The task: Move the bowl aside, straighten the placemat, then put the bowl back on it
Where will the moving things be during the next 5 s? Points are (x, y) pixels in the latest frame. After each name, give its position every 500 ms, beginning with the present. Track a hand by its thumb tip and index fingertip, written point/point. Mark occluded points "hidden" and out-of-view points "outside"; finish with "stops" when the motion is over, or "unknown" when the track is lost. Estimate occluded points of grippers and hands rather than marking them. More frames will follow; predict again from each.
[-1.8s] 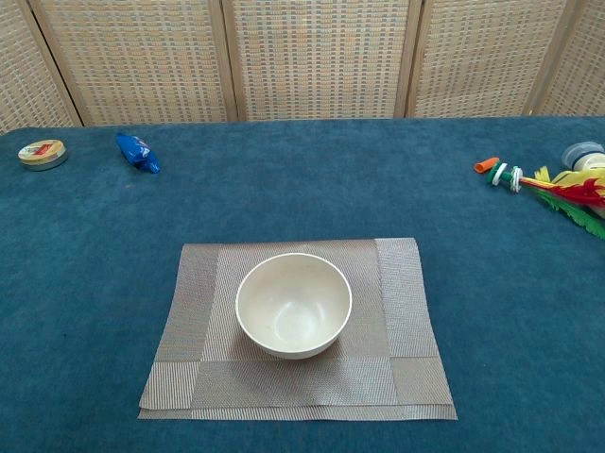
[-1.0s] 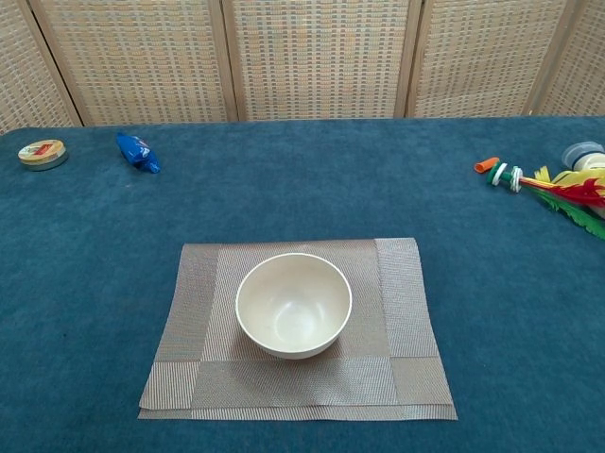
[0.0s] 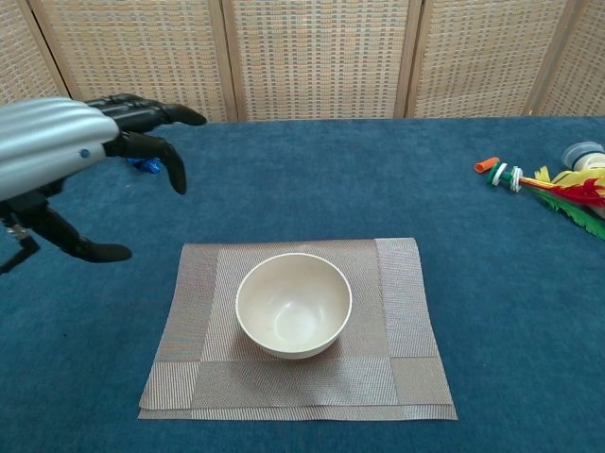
cream bowl: (294, 306) (294, 306) (294, 306) (293, 305) (267, 280) (176, 228) (58, 222) (19, 232) (15, 240) stops
left robot hand: (130, 253)/(181, 192) (187, 317)/(228, 277) (201, 335)/(239, 299) (227, 335)/(245, 319) (218, 307)/(224, 304) (133, 258)/(137, 254) (20, 254)/(21, 247) outside outside (18, 267)/(65, 200) (69, 326)/(107, 273)

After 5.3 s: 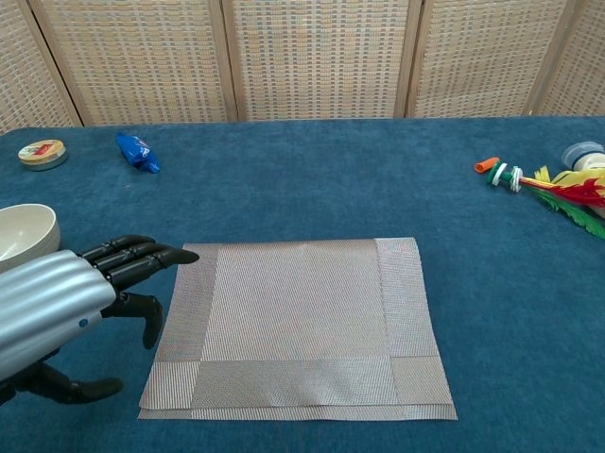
beige woven placemat: (298, 332) (298, 332) (299, 332) (301, 331) (302, 331) (304, 329) (303, 328) (300, 329) (290, 310) (285, 267) (276, 257)
left robot hand: (121, 384)/(148, 346) (119, 395)/(147, 360) (141, 404)/(168, 370) (148, 412)/(175, 381) (153, 411)/(176, 385) (169, 395)/(181, 384) (174, 356)/(181, 352) (172, 304)/(178, 299) (187, 157)/(192, 151) (185, 107)/(191, 99) (156, 115)/(174, 75)

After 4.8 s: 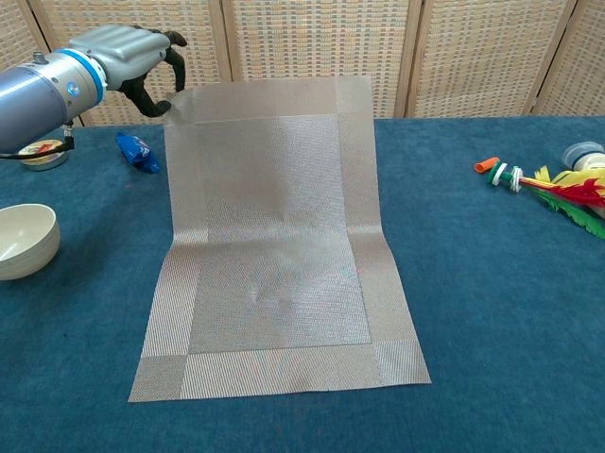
beige woven placemat: (275, 243) (278, 277) (279, 284) (279, 284) (279, 284) (279, 284) (279, 284) (279, 284) (279, 283) (276, 279) (274, 278)
left robot hand: (169, 105)/(180, 91) (136, 130)/(165, 51) outside outside outside outside outside outside outside outside outside
right robot hand: outside outside outside outside (576, 290)/(517, 159) (456, 343)/(393, 217) (441, 379)/(378, 249) (438, 402)/(378, 275) (423, 388)/(373, 264) (402, 350)/(364, 267) (390, 336)/(385, 301)

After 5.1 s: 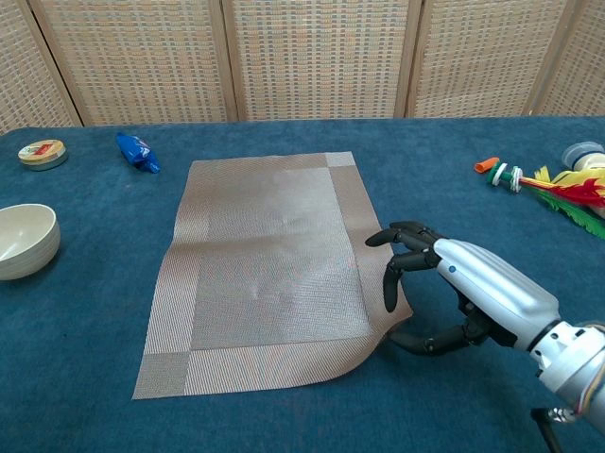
beige woven placemat: (274, 277) (273, 276) (282, 272) (334, 293) (382, 301) (436, 288) (449, 278) (441, 266) (430, 278) stops
right robot hand: (389, 334)/(390, 310) (389, 321)/(394, 312) (415, 310)/(419, 301) (502, 318)/(506, 310) (565, 296)/(568, 288) (603, 219)/(603, 210) (603, 176)/(603, 168) (597, 158)/(595, 140) (603, 165)/(603, 109) outside outside

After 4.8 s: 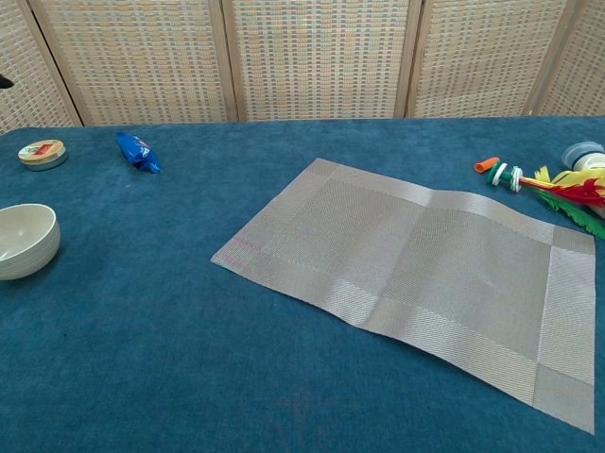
beige woven placemat: (430, 278) (430, 278) (430, 278) (430, 278) (430, 278) (432, 278) (431, 278) (430, 280) (417, 280) (397, 288) (375, 303)
left robot hand: (0, 193)/(12, 85) (129, 200)/(180, 103) (187, 238)/(246, 157) (209, 262)/(268, 186) (216, 269)/(277, 196) (233, 250)/(284, 200) (236, 240)/(275, 207) (243, 228)/(257, 218) (233, 220)/(242, 214) (211, 247)/(223, 242) (187, 292)/(201, 287)

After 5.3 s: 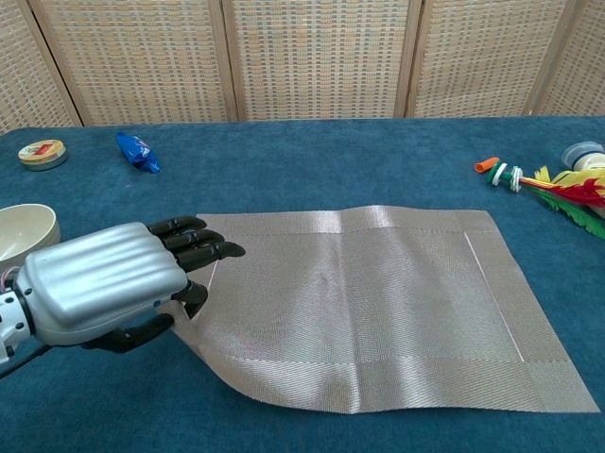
cream bowl: (18, 242) (18, 242) (18, 242) (18, 242) (18, 242) (18, 242) (20, 238) (24, 227) (42, 217) (149, 202) (243, 209)
beige woven placemat: (362, 312) (365, 316) (354, 322) stops
left robot hand: (172, 320)/(187, 316) (176, 338)/(199, 329) (135, 360)/(237, 269) outside outside outside (0, 263)/(0, 254) (0, 261)/(0, 252) (18, 260)/(14, 246) (126, 245)/(117, 234) (214, 249)/(208, 239)

